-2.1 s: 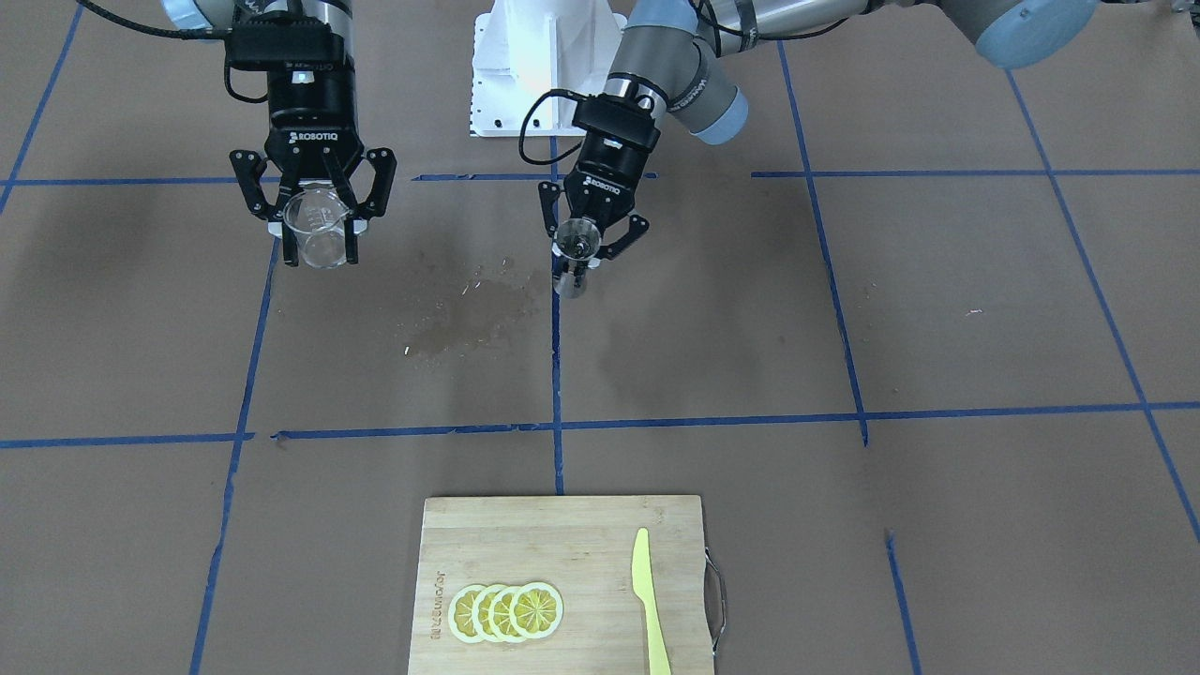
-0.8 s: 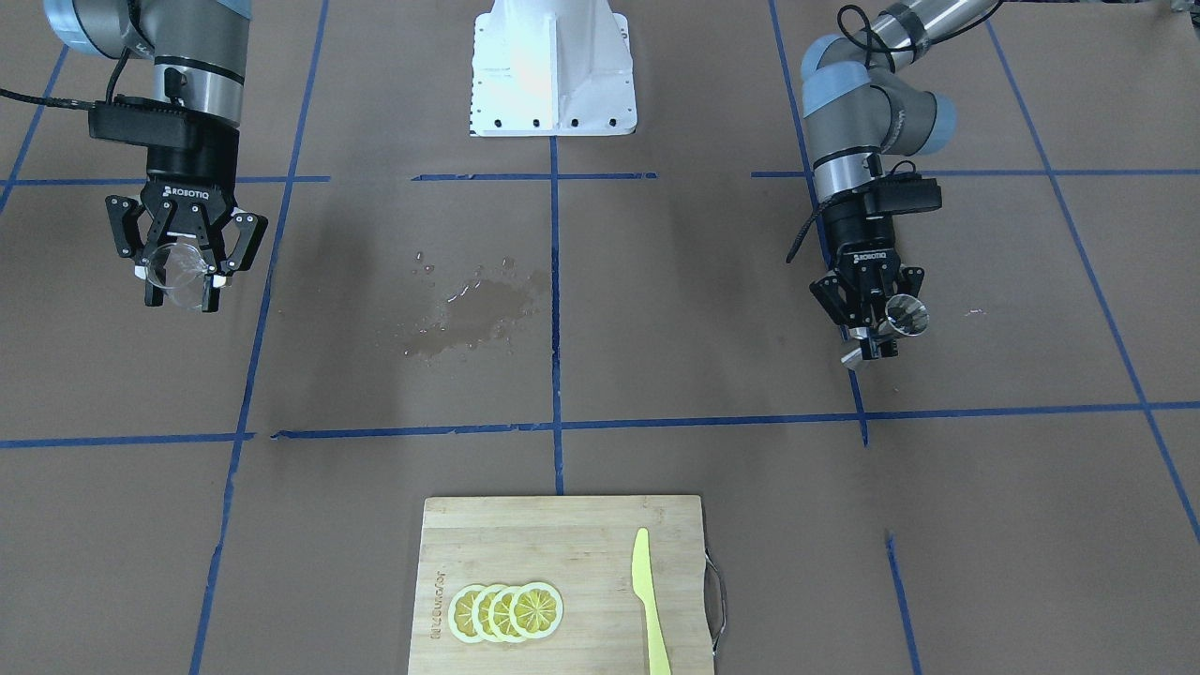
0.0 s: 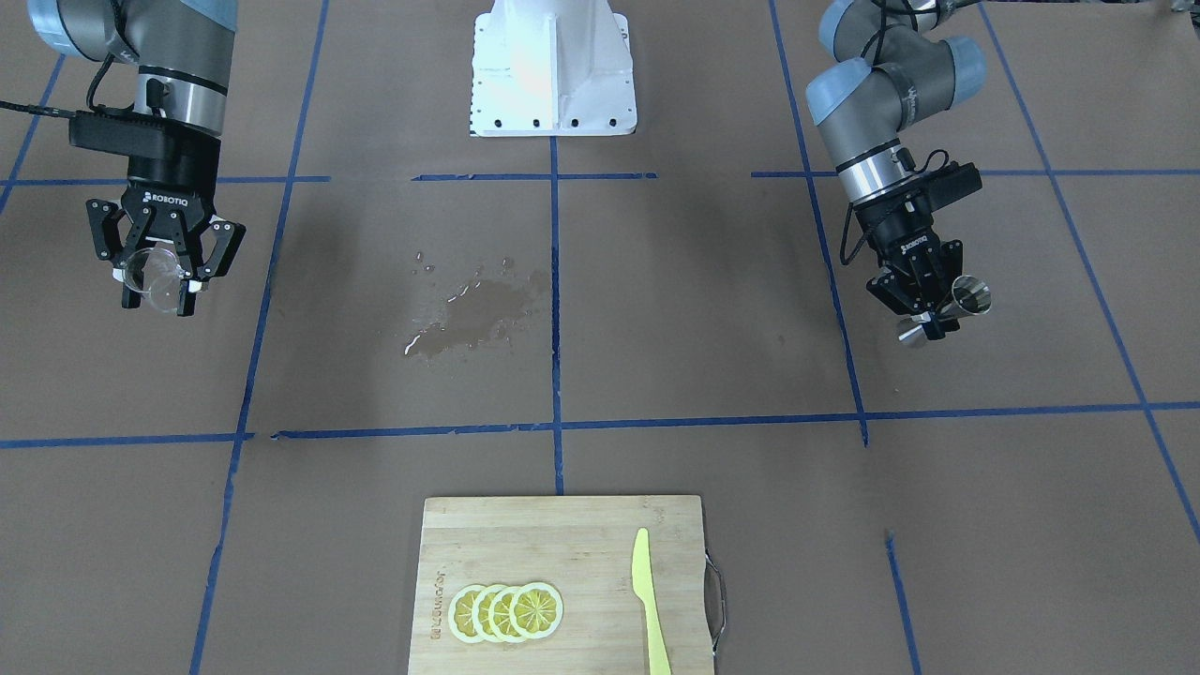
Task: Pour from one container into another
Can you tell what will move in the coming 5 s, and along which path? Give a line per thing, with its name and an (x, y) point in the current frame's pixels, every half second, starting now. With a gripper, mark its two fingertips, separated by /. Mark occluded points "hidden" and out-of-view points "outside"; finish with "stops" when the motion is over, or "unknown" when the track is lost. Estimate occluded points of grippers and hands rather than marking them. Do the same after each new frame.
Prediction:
clear glass cup: (156, 279) (143, 276) (137, 274) (141, 274) (142, 274) (156, 271) (170, 268) (181, 272) (198, 274) (212, 274) (216, 276)
steel jigger: (947, 309) (935, 307) (923, 306) (915, 308) stops
robot's left gripper: (959, 336)/(948, 343) (949, 332)/(939, 340) (927, 326)/(918, 334) (922, 327)/(913, 336) (926, 318)/(899, 343) (927, 299)/(886, 337) (903, 260)/(859, 299) (878, 231)/(833, 269) (876, 216)/(826, 253) (893, 200)/(833, 236) (913, 195)/(845, 229)
robot's right gripper: (161, 311)/(116, 304) (152, 308)/(110, 302) (164, 305)/(124, 299) (166, 305)/(126, 299) (167, 304)/(127, 298) (177, 300)/(137, 295) (193, 296)/(154, 291) (201, 302)/(164, 297) (217, 302)/(182, 298) (230, 301)/(196, 297) (235, 301)/(201, 297)

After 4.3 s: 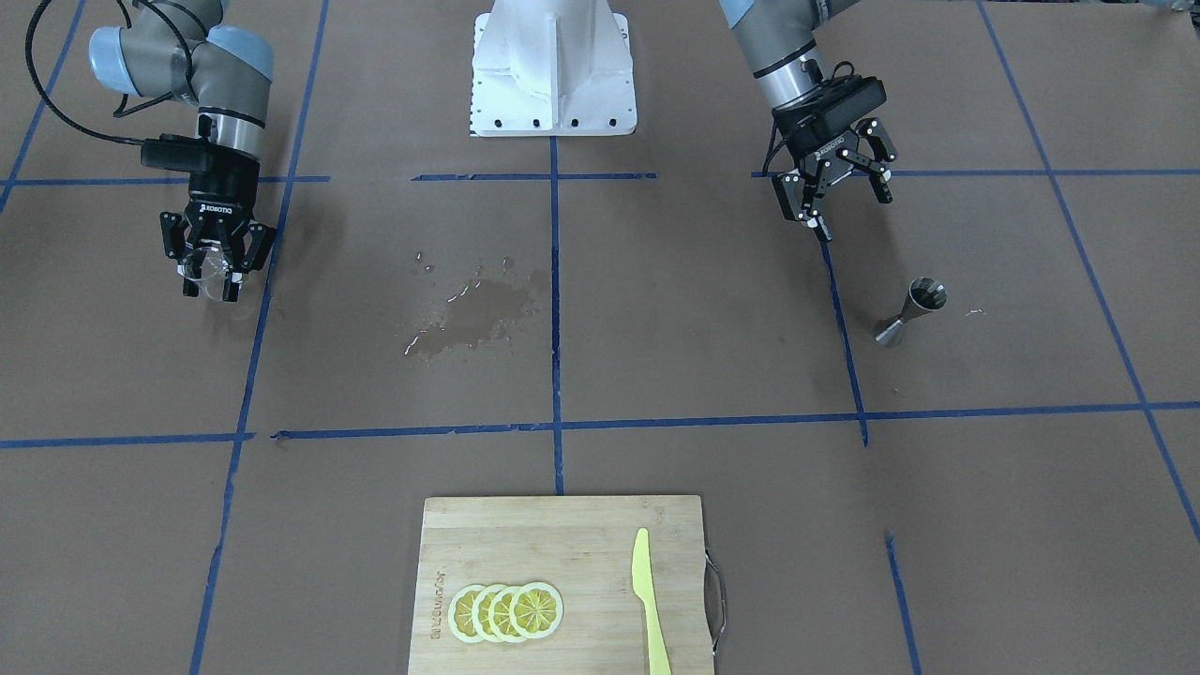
robot's left gripper: (885, 207)/(829, 242) (907, 196)/(841, 230) (928, 189)/(856, 224) (950, 185)/(874, 220) (946, 184)/(868, 218) (946, 183)/(866, 215) (981, 181)/(891, 211) (1004, 206)/(905, 219) (1153, 287)/(1035, 279) outside outside
robot's right gripper: (228, 301)/(194, 297) (233, 302)/(199, 298) (240, 301)/(202, 296) (262, 288)/(198, 282) (265, 273)/(201, 267) (255, 238)/(190, 232) (261, 190)/(196, 186) (215, 169)/(144, 172) (113, 166)/(36, 181) (4, 186)/outside outside

